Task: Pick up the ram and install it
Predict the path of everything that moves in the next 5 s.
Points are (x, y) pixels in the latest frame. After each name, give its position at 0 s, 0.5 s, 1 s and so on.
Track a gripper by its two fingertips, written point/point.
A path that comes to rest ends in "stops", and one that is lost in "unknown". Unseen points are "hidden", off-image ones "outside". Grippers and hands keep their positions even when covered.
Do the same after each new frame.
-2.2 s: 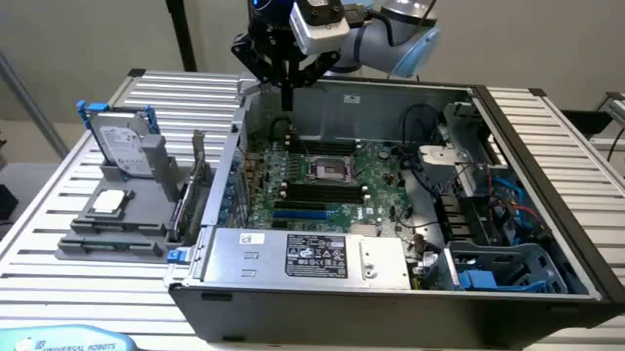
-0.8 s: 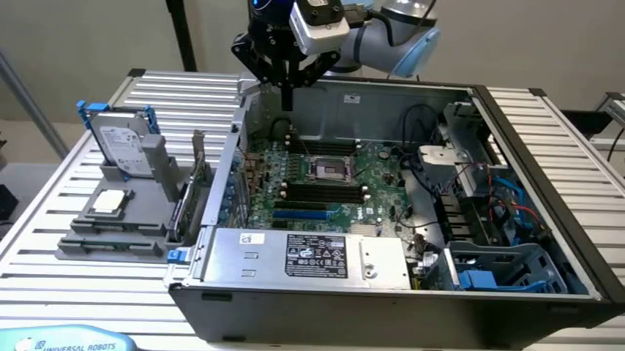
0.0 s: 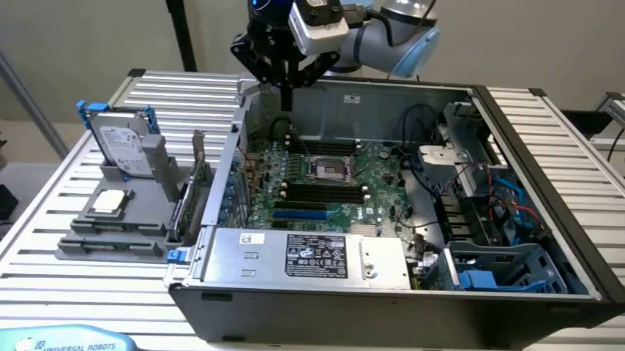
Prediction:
gripper: (288, 106)/(287, 106) (280, 109)/(279, 109) (267, 112)/(266, 112) (252, 116)/(251, 116) (235, 119)/(235, 119) (218, 123)/(218, 123) (200, 126)/(199, 126) (180, 129)/(180, 129) (161, 131)/(160, 131) (141, 133)/(140, 133) (121, 135)/(121, 135)

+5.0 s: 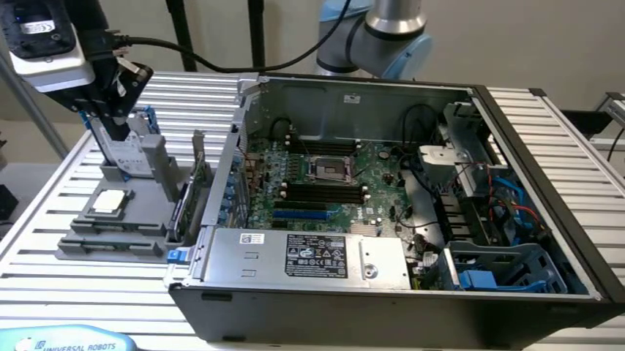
gripper: (121, 135)/(121, 135) (101, 136)/(101, 136) (82, 137)/(81, 137) (62, 138)/(61, 138) (53, 138)/(53, 138) stops

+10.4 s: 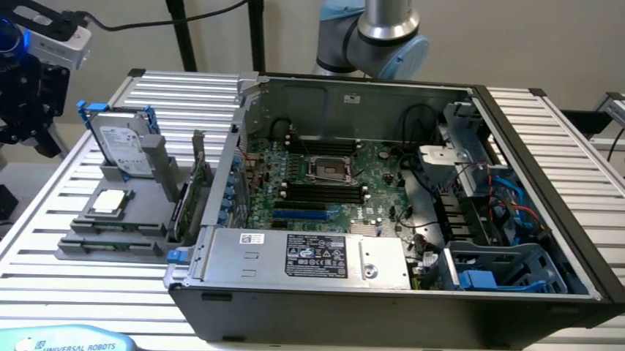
gripper: (51, 151)/(50, 151) (51, 153)/(51, 153) (52, 155)/(51, 155) (53, 158)/(52, 158) (55, 160)/(54, 160) (59, 162)/(59, 163) (70, 165)/(69, 166) (74, 167)/(73, 168) (76, 166)/(73, 172) (81, 165)/(72, 180) (84, 170)/(75, 185)

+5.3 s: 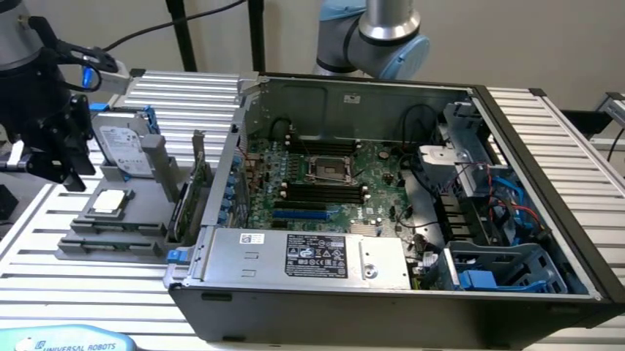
gripper: (86, 173)/(77, 188) (89, 178)/(80, 194) (90, 184)/(81, 199) (92, 190)/(83, 205) (94, 195)/(86, 211) (97, 201)/(89, 217) (101, 207)/(92, 223) (102, 212)/(94, 228) (105, 217)/(97, 233) (107, 222)/(99, 237) (110, 225)/(102, 241)

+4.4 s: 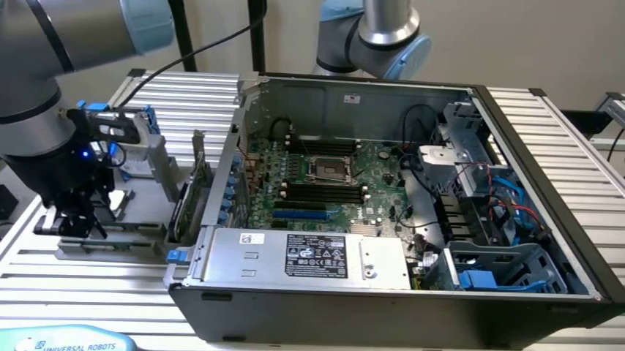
gripper: (107, 221)/(99, 237) (109, 224)/(101, 240) (111, 228)/(104, 244) (113, 231)/(106, 247) (114, 233)/(107, 249) (115, 235)/(108, 251) stops

